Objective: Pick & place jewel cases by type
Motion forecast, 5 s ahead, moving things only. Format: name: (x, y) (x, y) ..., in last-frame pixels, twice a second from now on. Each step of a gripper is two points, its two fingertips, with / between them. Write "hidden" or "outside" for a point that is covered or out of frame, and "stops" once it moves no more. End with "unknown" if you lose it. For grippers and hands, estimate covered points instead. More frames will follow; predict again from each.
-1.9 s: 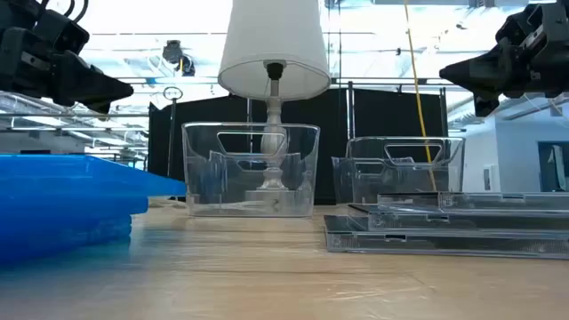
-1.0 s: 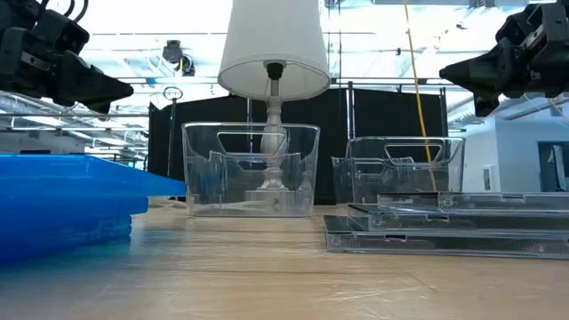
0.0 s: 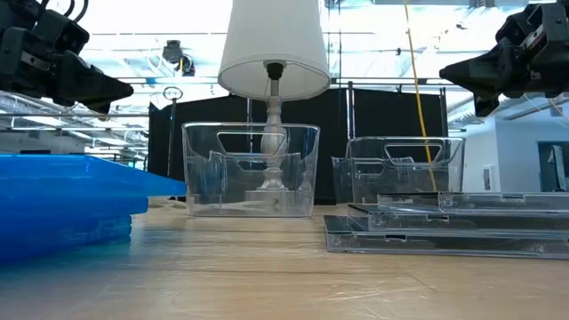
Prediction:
left gripper: (132, 91)/(131, 88) (132, 91)/(131, 88) (132, 91)/(131, 88) (132, 91)/(131, 88) (132, 91)/(131, 88) (132, 91)/(131, 88) (133, 90)/(131, 87) (140, 82)/(138, 79) (168, 52)/(167, 49) (215, 26)/(213, 24) (290, 27)/(288, 24)
right gripper: (440, 72)/(440, 75) (440, 72)/(440, 75) (440, 72)/(440, 75) (440, 72)/(440, 75) (440, 72)/(440, 75) (440, 72)/(440, 75) (440, 72)/(440, 75) (440, 72)/(440, 75) (440, 72)/(440, 75) (440, 72)/(440, 75) (457, 51)/(458, 55)

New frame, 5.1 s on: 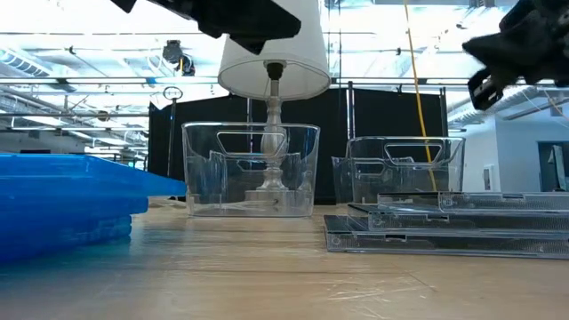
clear CD jewel case: (491, 200) (491, 200) (491, 200) (491, 200) (491, 200) (491, 200) (491, 200) (491, 200) (491, 200) (500, 200) (504, 200)
left gripper: (300, 28)/(298, 25) (277, 32)/(276, 29) (228, 56)/(231, 53) (224, 56)/(228, 53) (252, 89)/(255, 84) (285, 66)/(289, 61) (343, 111)/(346, 107) (382, 144)/(386, 139) (385, 182)/(389, 177) (394, 201)/(397, 196) (397, 204)/(402, 199)
right gripper: (462, 44)/(464, 48) (518, 64)/(522, 69) (567, 129)/(567, 133) outside outside (567, 185)/(567, 204) (565, 187)/(567, 209) (554, 187)/(567, 211) (550, 188)/(567, 212) stops

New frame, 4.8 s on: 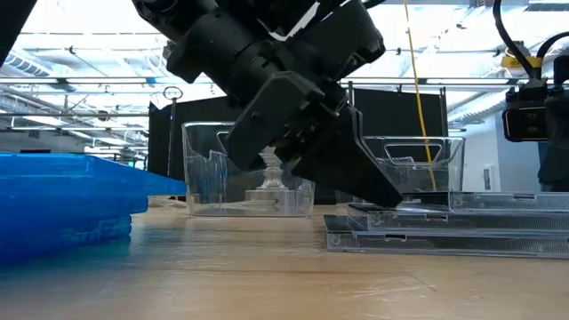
clear CD jewel case: (503, 200) (504, 199) (514, 192) (511, 196) (504, 162) hidden (406, 50) (390, 54) (384, 85) (393, 126) (390, 153)
clear CD jewel case: (458, 218) (458, 218) (458, 218) (449, 213) (430, 211) stops
left gripper: (397, 204)/(401, 200) (398, 203)/(403, 198) (404, 196)/(408, 192) (402, 197)/(407, 193) (382, 160)/(386, 156) (294, 126)/(299, 122) (237, 96)/(242, 92) (209, 102)/(214, 98) (205, 117)/(211, 113) stops
right gripper: (543, 188)/(567, 212) (554, 185)/(567, 206) (555, 172)/(567, 193) (557, 180)/(567, 195) (538, 172)/(547, 181) (562, 59)/(563, 65) (474, 26)/(477, 30) (408, 30)/(413, 33) (395, 63)/(400, 65) (396, 102)/(400, 103) (388, 126)/(392, 128)

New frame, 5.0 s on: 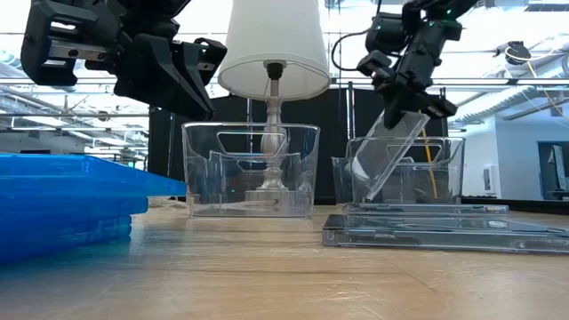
clear CD jewel case: (390, 153) (391, 160) (389, 167) (394, 183) (399, 197) (400, 204) stops
left gripper: (208, 119)/(213, 116) (204, 123)/(209, 119) (202, 124)/(207, 121) (202, 124)/(208, 120) (211, 105)/(218, 101) (195, 84)/(201, 79) (76, 95)/(86, 92) outside outside outside outside
right gripper: (388, 126)/(392, 128) (385, 134)/(395, 137) (385, 136)/(405, 143) (391, 131)/(414, 139) (396, 96)/(410, 102) (389, 43)/(394, 47) (327, 0)/(335, 2) (209, 0)/(222, 0) (181, 28)/(215, 85) (161, 60)/(206, 146) (153, 98)/(197, 173)

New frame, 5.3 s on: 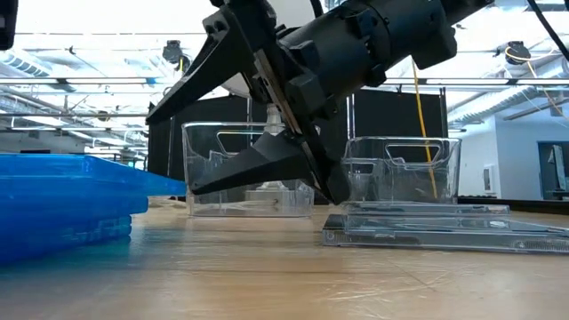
clear CD jewel case: (443, 234) (439, 234) (436, 234) stops
blue Blu-ray case: (58, 177) (53, 177) (49, 177) (58, 170) (68, 145) (73, 102) (118, 43) (178, 10) (211, 31) (244, 52) (250, 96)
right gripper: (148, 121)/(192, 188) (118, 121)/(168, 196) (88, 121)/(145, 203) (88, 121)/(144, 203) (94, 108)/(136, 170) (113, 64)/(129, 93) (127, 30)/(136, 49) outside outside (273, 41)/(280, 48) (263, 73)/(272, 79)

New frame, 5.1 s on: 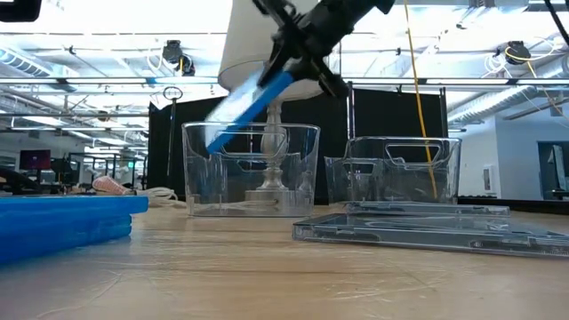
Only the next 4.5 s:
blue Blu-ray case: (248, 108) (243, 123) (240, 159) (245, 161) (243, 167) (245, 184) (247, 205) stops
left gripper: outside outside outside outside outside outside (71, 22)/(76, 18) (146, 68)/(151, 64) (239, 126)/(244, 122) (332, 183)/(337, 180)
right gripper: (260, 84)/(269, 90) (257, 98)/(267, 106) (257, 122)/(267, 132) (250, 122)/(273, 135) (257, 125)/(283, 140) outside outside outside outside (546, 100)/(553, 108)

